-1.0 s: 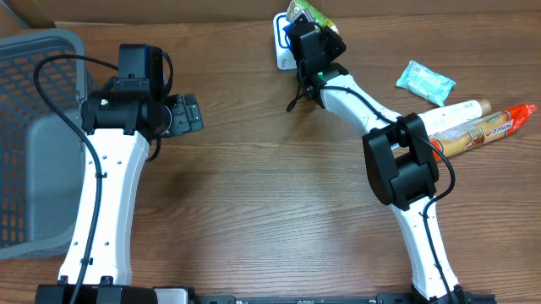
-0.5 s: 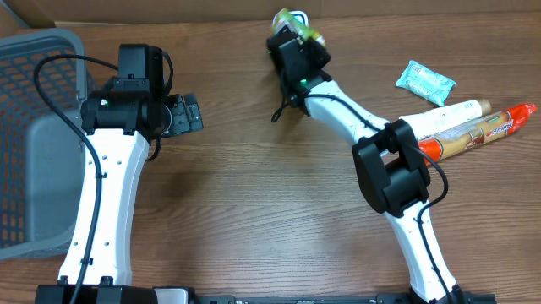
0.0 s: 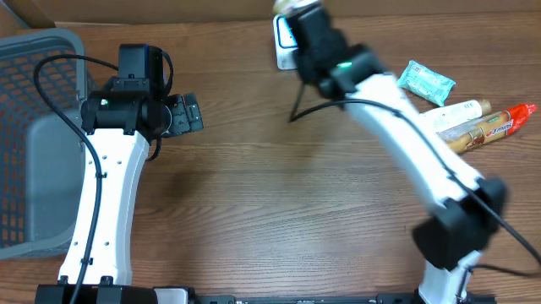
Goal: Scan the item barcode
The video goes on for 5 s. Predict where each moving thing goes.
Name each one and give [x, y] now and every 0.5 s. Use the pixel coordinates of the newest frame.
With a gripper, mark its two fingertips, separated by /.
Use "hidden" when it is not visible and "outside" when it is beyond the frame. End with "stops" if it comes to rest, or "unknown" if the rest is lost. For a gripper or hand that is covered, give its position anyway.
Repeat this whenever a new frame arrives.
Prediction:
green snack pouch: [296, 7] [361, 55] [426, 103] [452, 122] stops
robot's right gripper: [318, 48]/[320, 47] [444, 98]/[445, 99] [434, 114]/[444, 138] [445, 68]/[476, 100] [480, 85]/[523, 123] [475, 83]/[519, 120] [468, 145]/[511, 178] [445, 154]/[492, 167] [411, 164]/[457, 161] [407, 170]/[451, 168] [407, 170]/[451, 168]

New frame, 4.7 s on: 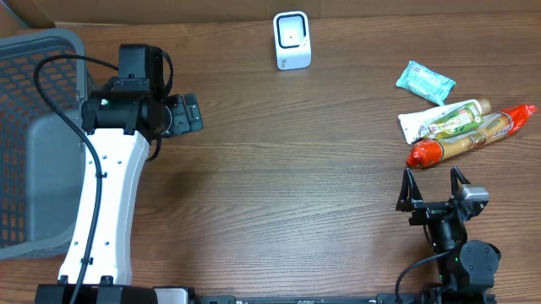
robot's left gripper: [145, 128]/[190, 116] [145, 128]/[190, 116] [145, 128]/[190, 116] [145, 128]/[190, 116] [145, 128]/[190, 116] [125, 115]/[175, 100] [120, 131]/[173, 125] [140, 170]/[190, 169] [149, 178]/[195, 180] stops

